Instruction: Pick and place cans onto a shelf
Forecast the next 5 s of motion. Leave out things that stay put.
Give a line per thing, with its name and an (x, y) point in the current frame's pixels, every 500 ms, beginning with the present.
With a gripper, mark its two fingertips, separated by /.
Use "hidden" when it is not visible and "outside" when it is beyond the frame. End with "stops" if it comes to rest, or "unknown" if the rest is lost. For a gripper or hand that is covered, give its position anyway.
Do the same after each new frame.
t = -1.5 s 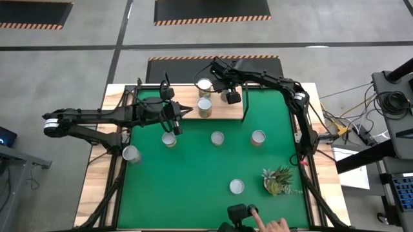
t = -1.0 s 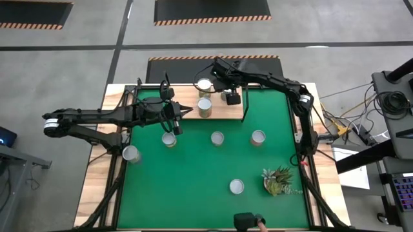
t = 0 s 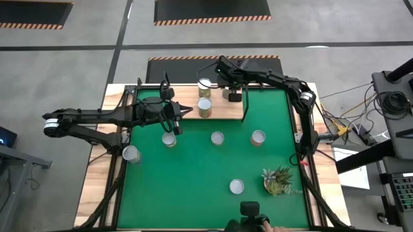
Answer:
silver-topped tin can: (132, 155) (132, 155) (132, 155) (132, 155) (132, 155) (132, 155) (133, 155) (143, 157) (152, 160) stops
robot's left gripper: (192, 108)/(192, 108) (192, 108)/(192, 108) (192, 108)/(192, 108) (192, 123)/(192, 123) (175, 142)/(175, 142) (135, 148)/(135, 148) (131, 149)/(131, 149) (160, 155)/(160, 155) (144, 155)/(149, 160) (144, 151)/(156, 160) (145, 153)/(157, 161)
robot's right gripper: (232, 85)/(232, 85) (230, 87)/(230, 87) (231, 85)/(231, 85) (219, 104)/(219, 104) (212, 135)/(212, 135) stops

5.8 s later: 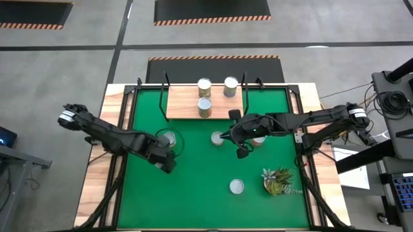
silver-topped tin can: (162, 160) hidden hidden hidden hidden hidden hidden hidden (218, 110) stops
robot's left gripper: (158, 157)/(169, 164) (188, 144)/(196, 155) (209, 122)/(217, 134) (223, 106)/(228, 118) (223, 98)/(229, 111) (228, 95)/(234, 107) (219, 112)/(220, 124) (212, 123)/(214, 130) (213, 125)/(213, 125) (219, 121)/(219, 121) (218, 119)/(218, 119)
robot's right gripper: (220, 137)/(220, 137) (234, 134)/(234, 134) (243, 138)/(243, 138) (244, 140)/(244, 140) (244, 140)/(244, 140) (244, 140)/(244, 140) (244, 135)/(244, 135) (233, 115)/(233, 115) (218, 95)/(218, 95) (214, 94)/(214, 94) (217, 99)/(217, 99)

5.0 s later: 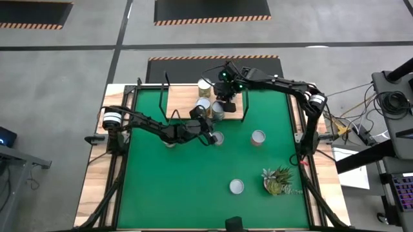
silver-topped tin can: (218, 110) (221, 110) (224, 110) (227, 110) (228, 108) (227, 109) (227, 109) (228, 107) (229, 104) stops
robot's left gripper: (218, 119)/(218, 119) (218, 117)/(218, 117) (221, 113)/(221, 113) (222, 112)/(222, 112) (223, 112)/(223, 112) (223, 123)/(223, 123) (193, 120)/(193, 120) (181, 114)/(181, 114) stops
robot's right gripper: (217, 99)/(217, 99) (227, 105)/(227, 105) (229, 103)/(229, 103) (234, 103)/(234, 103) (233, 99)/(233, 99) (227, 104)/(227, 104) (224, 105)/(224, 105) (225, 103)/(225, 103) (226, 98)/(226, 98) (224, 95)/(224, 95) (214, 103)/(214, 103)

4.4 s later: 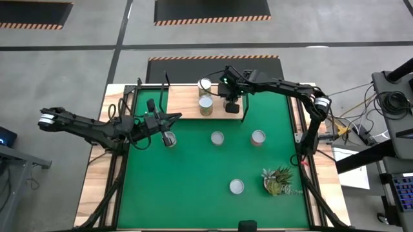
robot's right gripper: (225, 96)/(225, 96) (215, 100)/(215, 100) (213, 106)/(213, 106) (210, 106)/(210, 106) (208, 105)/(208, 105) (204, 101)/(204, 101) (201, 99)/(201, 99) (204, 99)/(204, 99) (204, 99)/(204, 99) (205, 98)/(205, 98) (203, 103)/(203, 103)

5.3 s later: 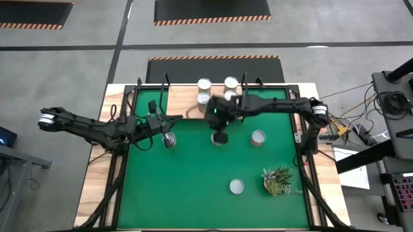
tin can with yellow label: (169, 140) (169, 140) (169, 140) hidden hidden hidden hidden hidden hidden hidden (185, 137)
robot's left gripper: (182, 116)/(182, 116) (183, 117)/(183, 117) (169, 134)/(169, 134) (165, 141)/(167, 145) (164, 135)/(173, 142) (163, 135)/(172, 142) (161, 134)/(172, 143) (164, 134)/(176, 143) (163, 135)/(176, 144) (166, 135)/(177, 142) (180, 131)/(186, 140)
robot's right gripper: (209, 129)/(209, 129) (218, 141)/(218, 141) (214, 129)/(214, 129) (218, 126)/(218, 126) stops

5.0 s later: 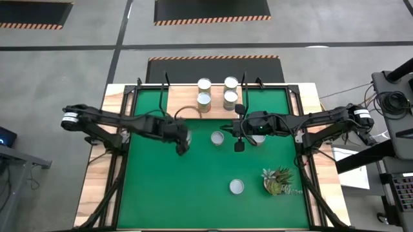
tin can with yellow label: (185, 137) hidden hidden hidden hidden hidden hidden (183, 98) (183, 96) (181, 93) (179, 92)
robot's left gripper: (180, 131)/(186, 140) (181, 87)/(188, 97) (180, 90)/(188, 98) (180, 91)/(188, 100) (180, 92)/(188, 100) (180, 91)/(189, 101) (178, 90)/(185, 101) (181, 95)/(182, 96) (181, 97)/(181, 97) (178, 92)/(178, 92) (175, 91)/(175, 91)

